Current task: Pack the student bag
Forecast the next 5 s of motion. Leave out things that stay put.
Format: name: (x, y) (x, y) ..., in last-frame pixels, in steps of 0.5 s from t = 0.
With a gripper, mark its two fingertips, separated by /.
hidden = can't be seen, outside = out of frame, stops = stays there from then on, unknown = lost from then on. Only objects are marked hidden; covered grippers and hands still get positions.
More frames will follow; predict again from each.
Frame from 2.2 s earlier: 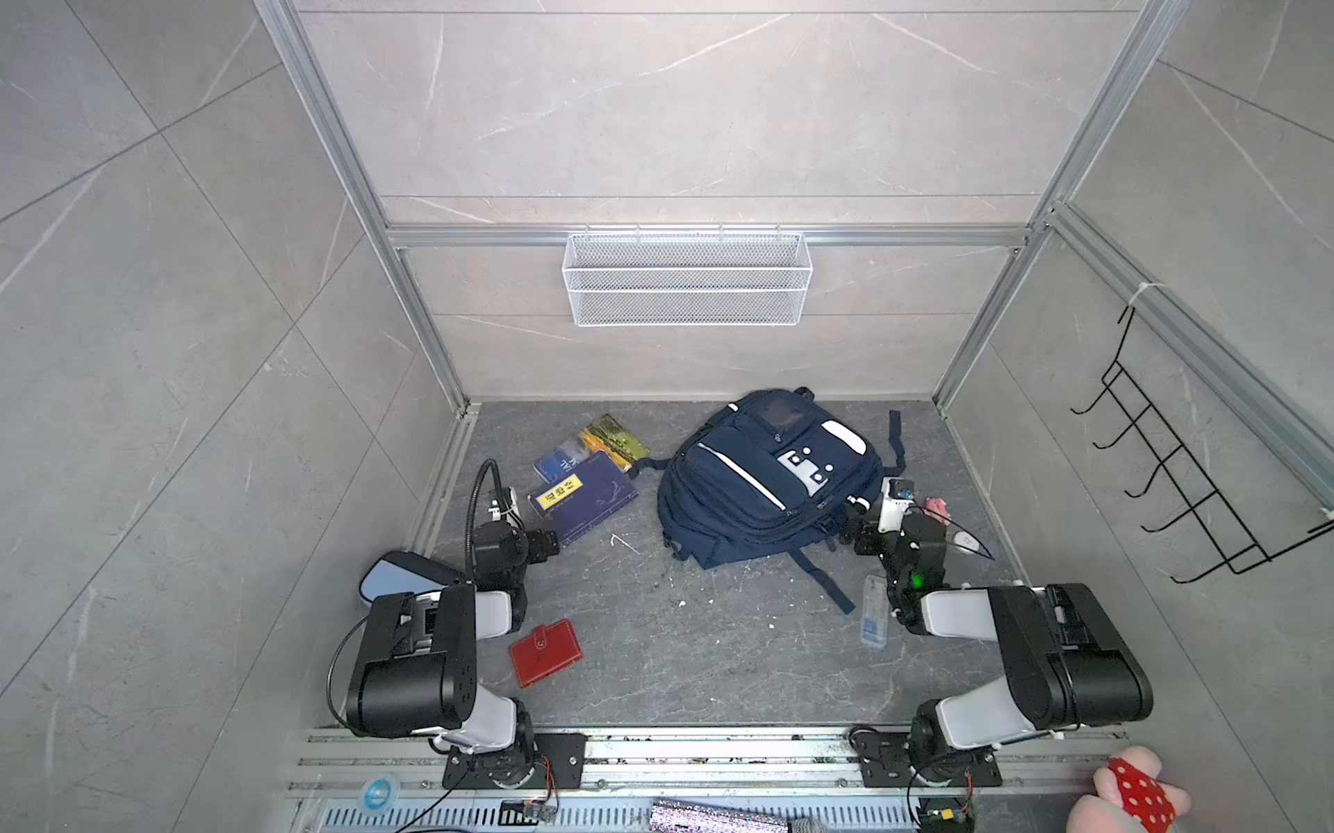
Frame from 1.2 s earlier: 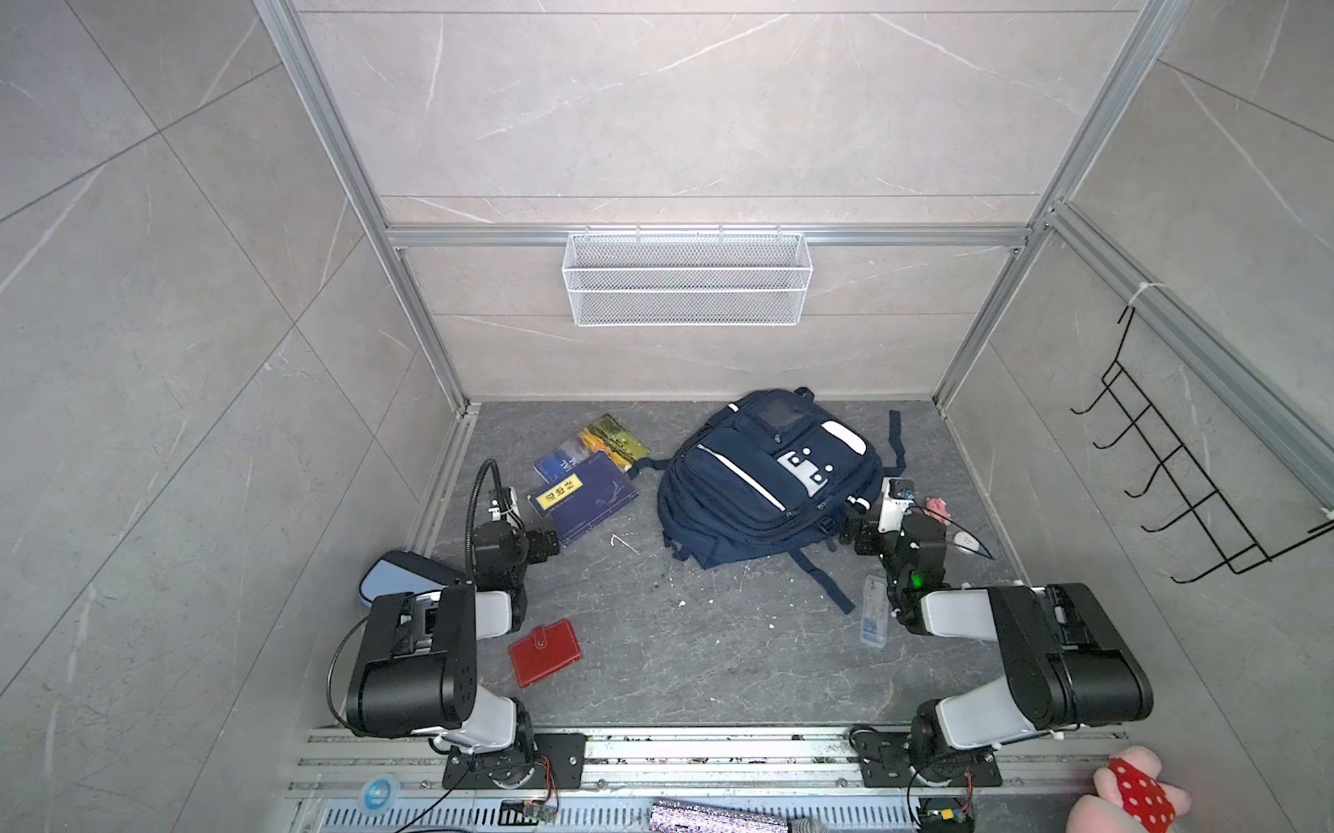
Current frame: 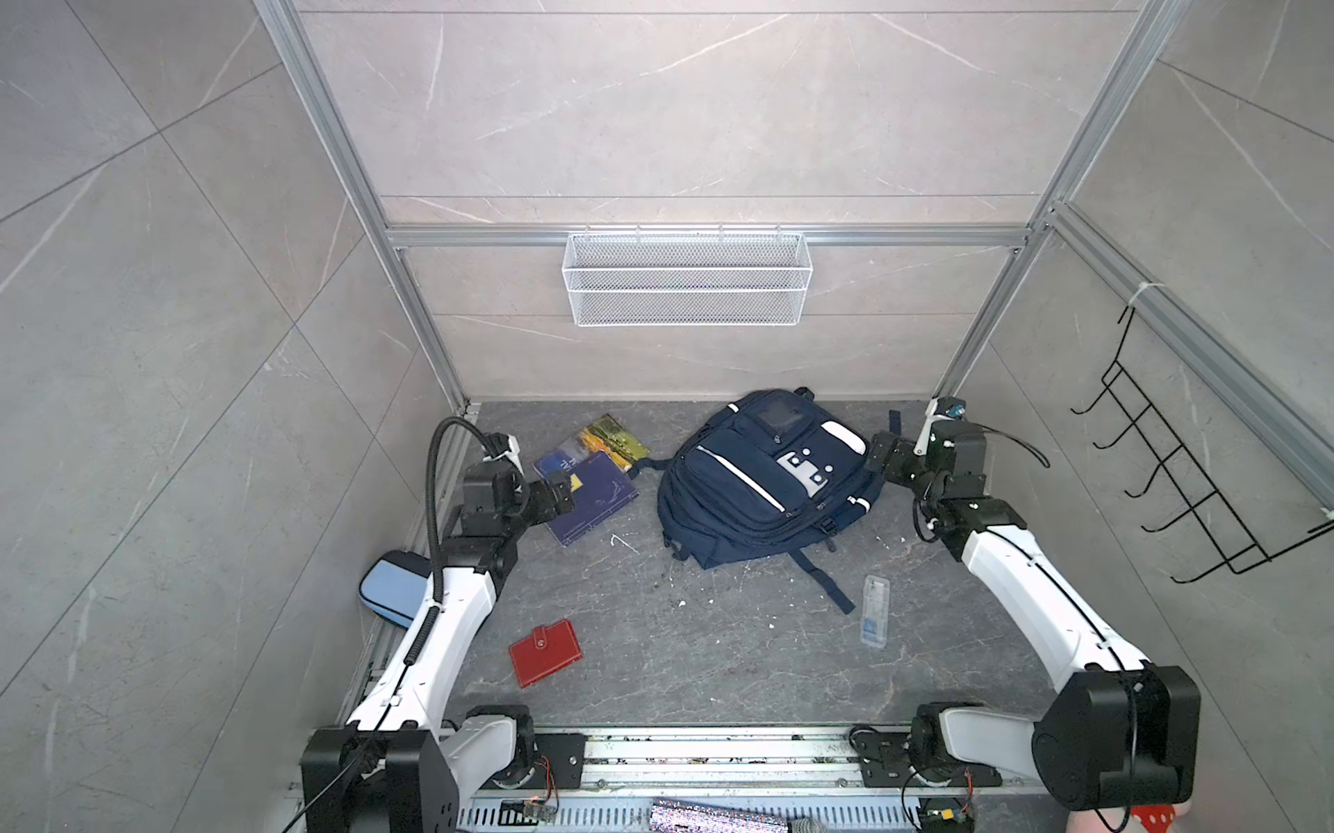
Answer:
robot's left gripper: (521, 493)/(570, 478) (633, 494)/(671, 481) (673, 526)/(718, 512) (691, 551)/(723, 540) (709, 554)/(717, 551) (696, 565)/(704, 562) (710, 571)/(747, 578) (794, 578)/(816, 587) (791, 555)/(808, 561) (795, 554)/(805, 557) (779, 543)/(795, 550)
robot's right gripper: (874, 439)/(926, 455) (831, 492)/(877, 520) (817, 515)/(862, 535) (825, 511)/(855, 532) (834, 524)/(841, 528) (826, 545)/(833, 548) (808, 544)/(814, 547) (806, 532)/(813, 536) (803, 524)/(810, 528) stops

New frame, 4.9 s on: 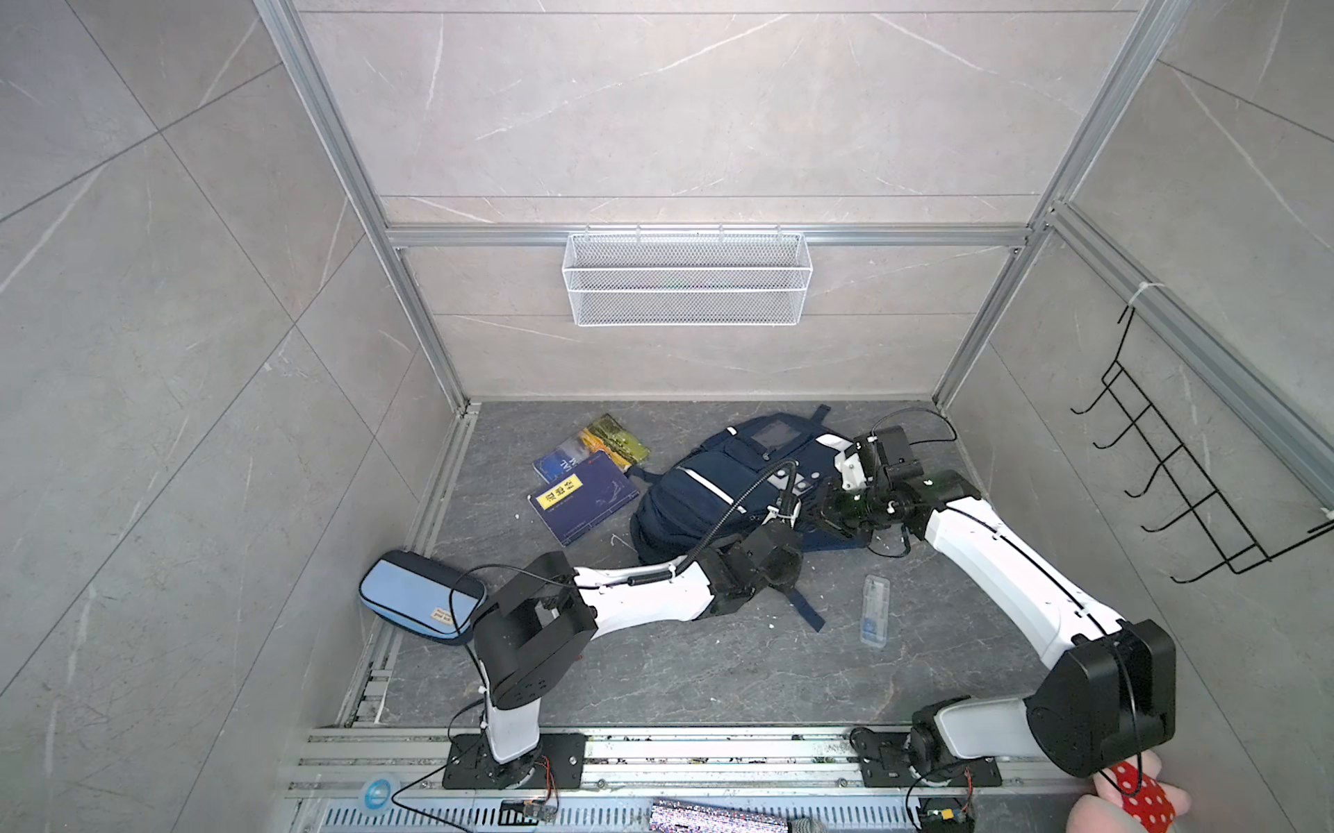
navy blue backpack: (744, 489) (748, 491) (745, 496) (738, 506) (725, 525) (715, 527) (710, 529) (702, 535) stops
robot's left gripper: (785, 546)/(788, 547) (769, 531)/(802, 562) (769, 521)/(785, 536) (748, 538)/(750, 540) (750, 544)/(751, 546) (731, 540)/(733, 541) (731, 530)/(733, 532) (730, 536)/(731, 538) (724, 543)/(726, 544) (723, 547)/(725, 549) (712, 507)/(737, 526)
robot's right gripper: (802, 516)/(809, 520) (808, 507)/(815, 512) (810, 509)/(818, 513) (799, 496)/(838, 506) (818, 541)/(852, 510) (791, 555)/(811, 513) (773, 540)/(791, 498) (788, 517)/(809, 468) (759, 526)/(775, 479) (777, 556)/(790, 514) (788, 546)/(789, 544)

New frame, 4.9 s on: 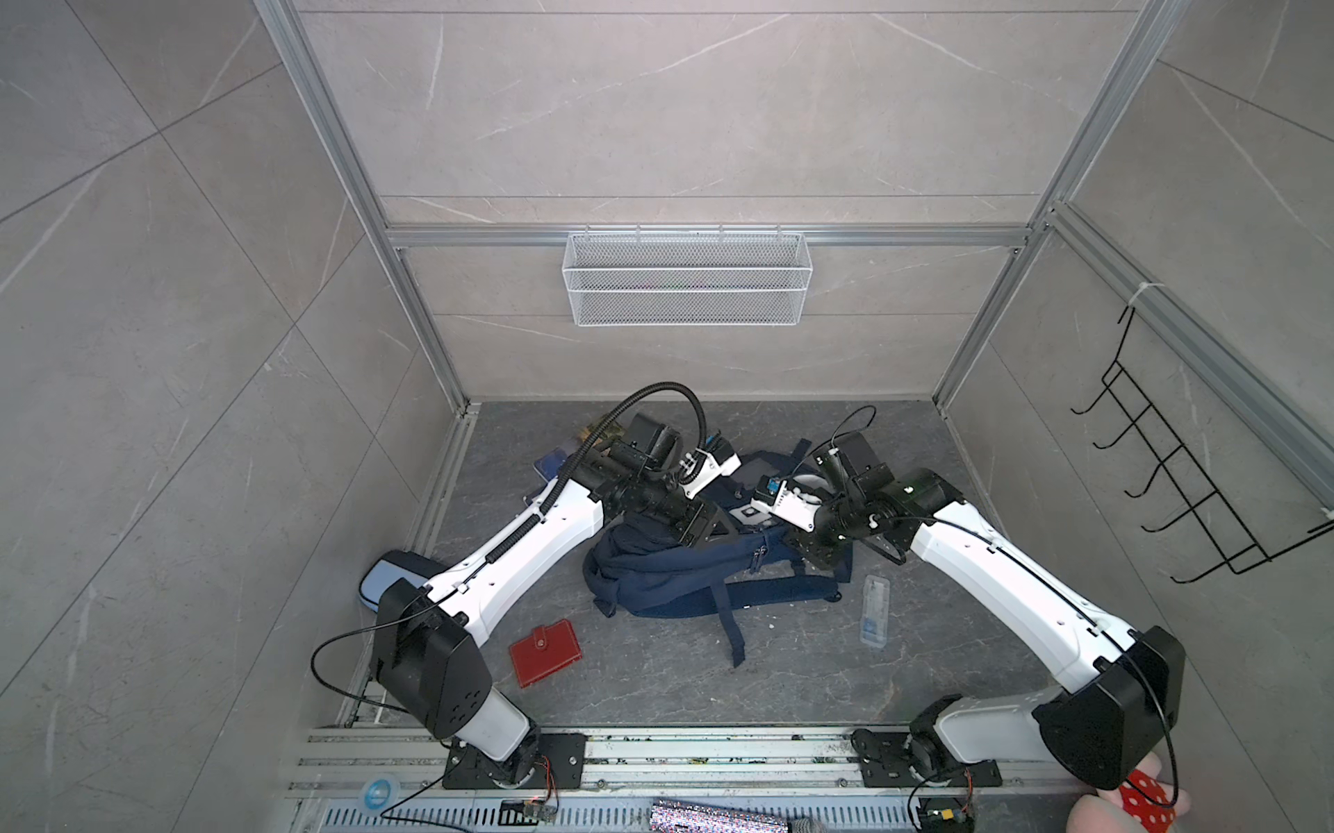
navy blue backpack: (704, 544) (714, 541) (723, 538) (725, 537) (725, 537) (730, 535) (736, 531) (758, 533) (772, 536) (780, 541) (786, 537)
robot's left gripper: (719, 521)/(735, 537) (739, 537)/(757, 553) (758, 552)/(769, 559) (763, 555)/(767, 557) (762, 553)/(769, 557) (765, 550)/(766, 551) (731, 546)/(732, 546) (694, 560)/(695, 561) (726, 586)/(727, 586) (729, 589)/(730, 589) (702, 571)/(703, 571)
robot's right gripper: (785, 541)/(786, 539) (801, 543)/(802, 541) (800, 546)/(802, 543) (800, 549)/(801, 547) (800, 549)/(802, 546) (801, 549)/(802, 546) (806, 539)/(807, 536) (812, 535)/(827, 518) (773, 568)/(796, 515) (742, 582)/(758, 544) (770, 562)/(771, 560)

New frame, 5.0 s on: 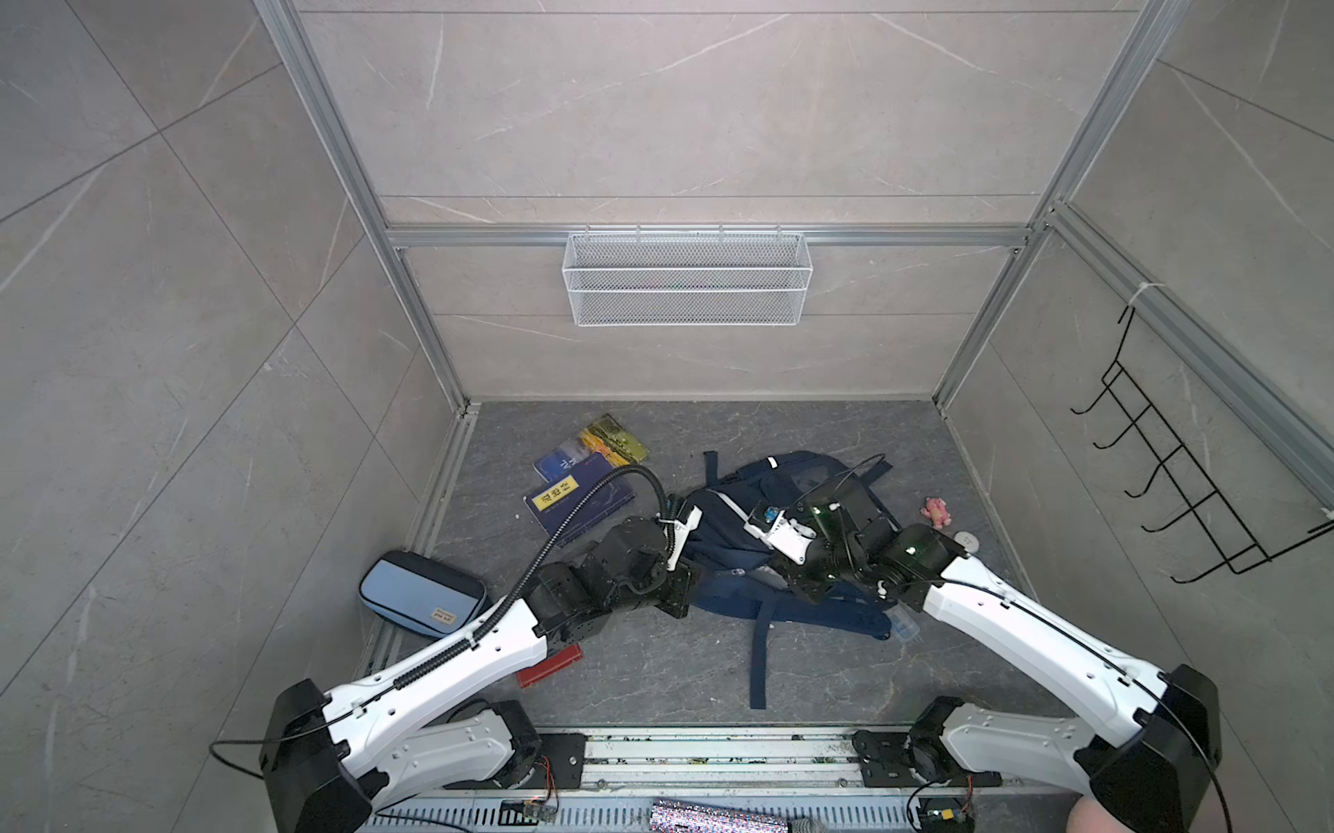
clear plastic case: (892, 608) (913, 594) (913, 594) (913, 594) (913, 594) (914, 594) (915, 594) (915, 594) (915, 594) hidden hidden
robot's left gripper: (702, 571)/(703, 571) (691, 569)/(713, 579) (736, 564)/(766, 578) (749, 560)/(767, 566) (753, 567)/(767, 573) (732, 554)/(756, 563) (752, 554)/(754, 555) (716, 559)/(718, 559) (689, 554)/(690, 555) (692, 596)/(694, 596) (701, 605)/(702, 605)
robot's right gripper: (770, 562)/(771, 560) (788, 549)/(790, 547) (784, 550)/(785, 548) (783, 550)/(784, 548) (779, 550)/(780, 548) (777, 550)/(778, 548) (776, 550)/(777, 547) (772, 551)/(773, 549) (773, 550)/(774, 547) (746, 579)/(763, 528) (726, 634)/(738, 594)

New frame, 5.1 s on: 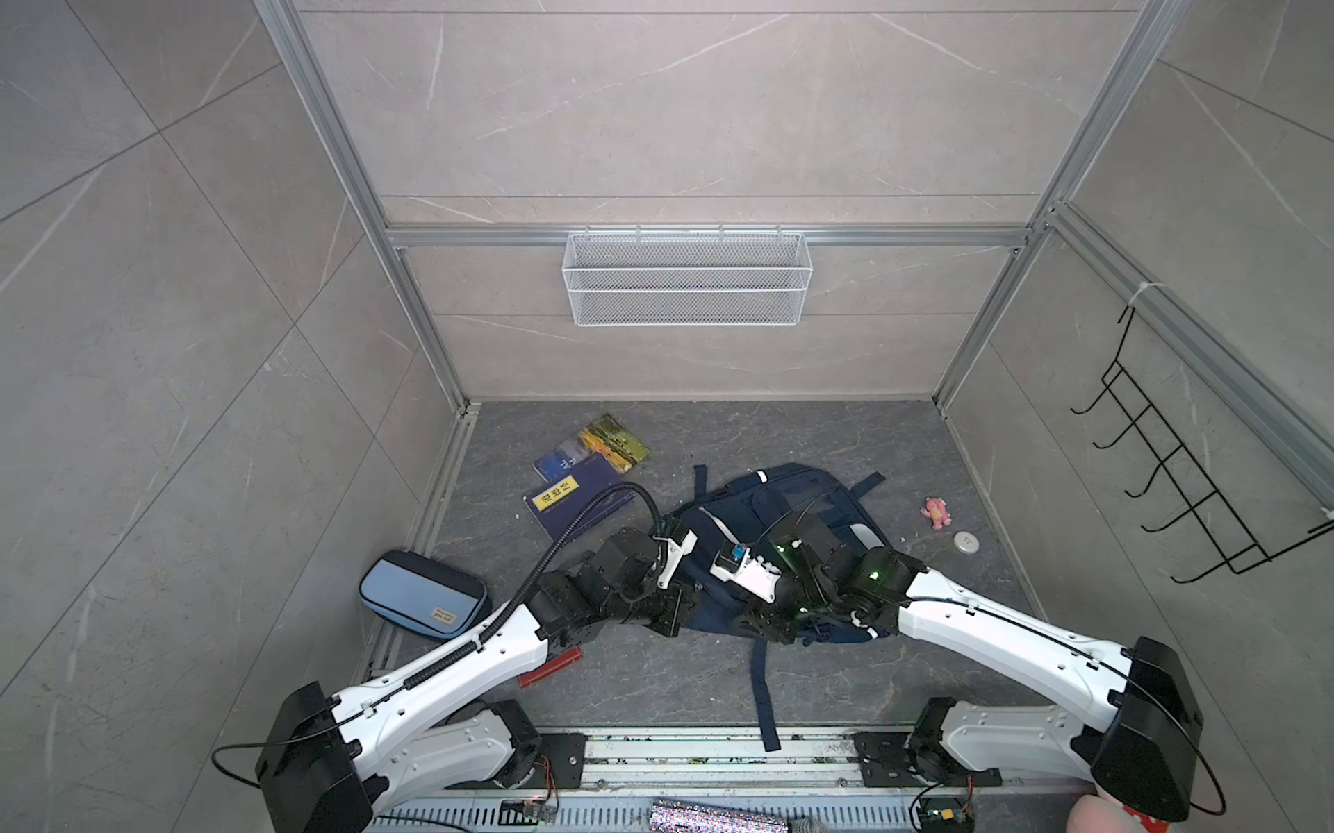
navy blue backpack: (780, 550) (783, 546) (785, 549) (769, 556) (764, 564) (778, 573) (789, 571) (797, 560) (803, 558) (809, 558) (813, 564)
robot's left gripper: (701, 606)/(702, 607) (683, 599)/(684, 599) (679, 595)/(680, 596) (659, 591)/(660, 592) (670, 622)/(671, 622) (700, 624)/(700, 624) (702, 620)/(702, 620) (686, 581)/(687, 581) (679, 549)/(680, 550) (701, 515)/(702, 515) (694, 531)/(695, 531)
robot's right gripper: (731, 624)/(739, 603) (755, 586)/(757, 581) (781, 579)/(784, 575) (801, 565)/(803, 561) (790, 586)/(821, 541) (745, 631)/(768, 576) (741, 630)/(748, 615) (770, 606)/(771, 604) (788, 610)/(789, 607) stops

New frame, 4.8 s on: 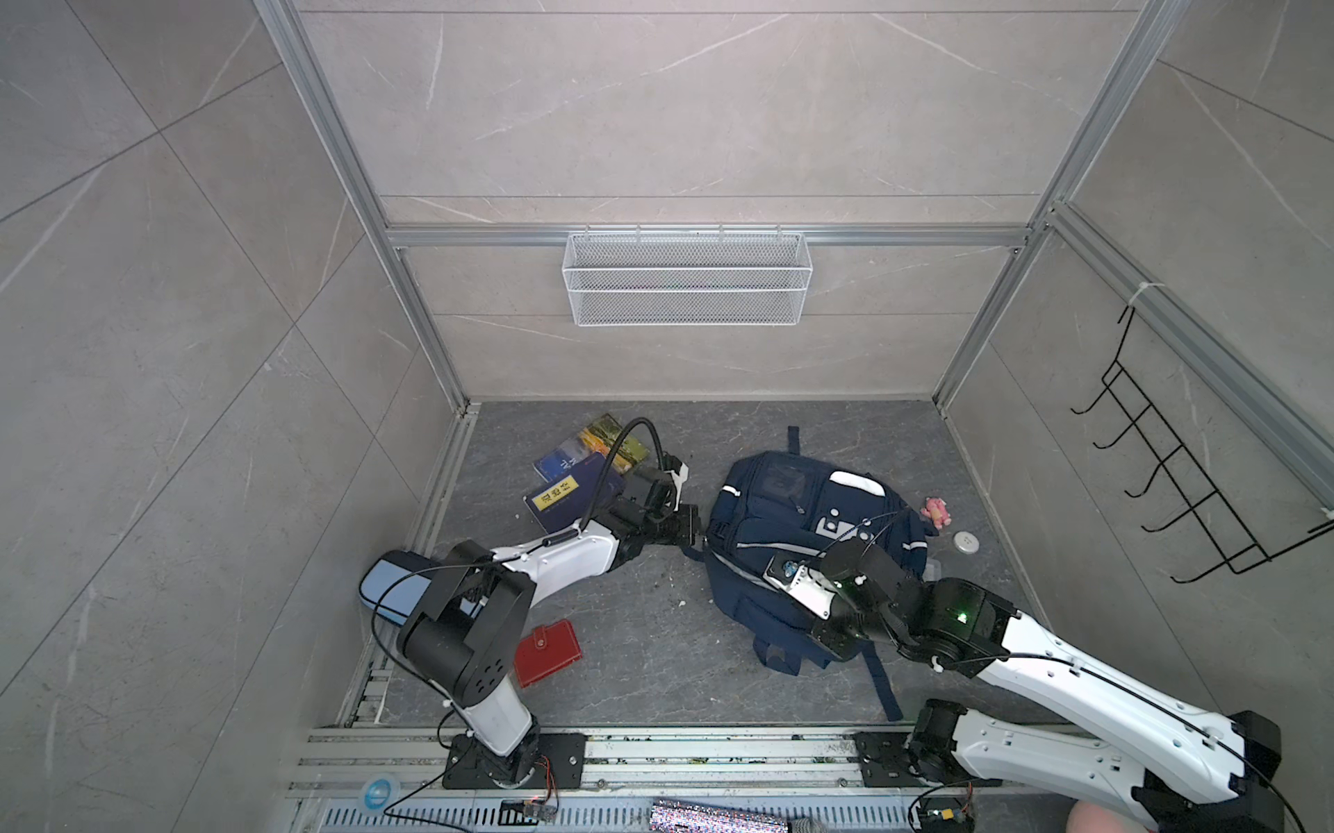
navy blue backpack: (813, 558) (813, 573) (813, 588) (809, 575) (809, 575) (807, 577) (807, 581) (807, 580) (807, 579) (808, 572) (782, 556)
robot's left gripper: (697, 522)/(697, 522) (707, 560)/(708, 560) (709, 558)/(709, 558) (706, 533)/(707, 532) (707, 529)/(708, 529) (699, 513)/(700, 513) (706, 483)/(707, 483) (681, 530)/(707, 530) (684, 624)/(721, 620) (719, 594)/(721, 593) (687, 560)/(688, 559)
robot's right gripper: (796, 604)/(797, 601) (760, 628)/(785, 571) (747, 652)/(772, 603) (732, 642)/(756, 606) (727, 635)/(731, 628) (740, 628)/(741, 625) (745, 636)/(746, 633) (747, 566)/(777, 541) (775, 563)/(814, 551) (794, 537)/(834, 530) (793, 524)/(833, 517)

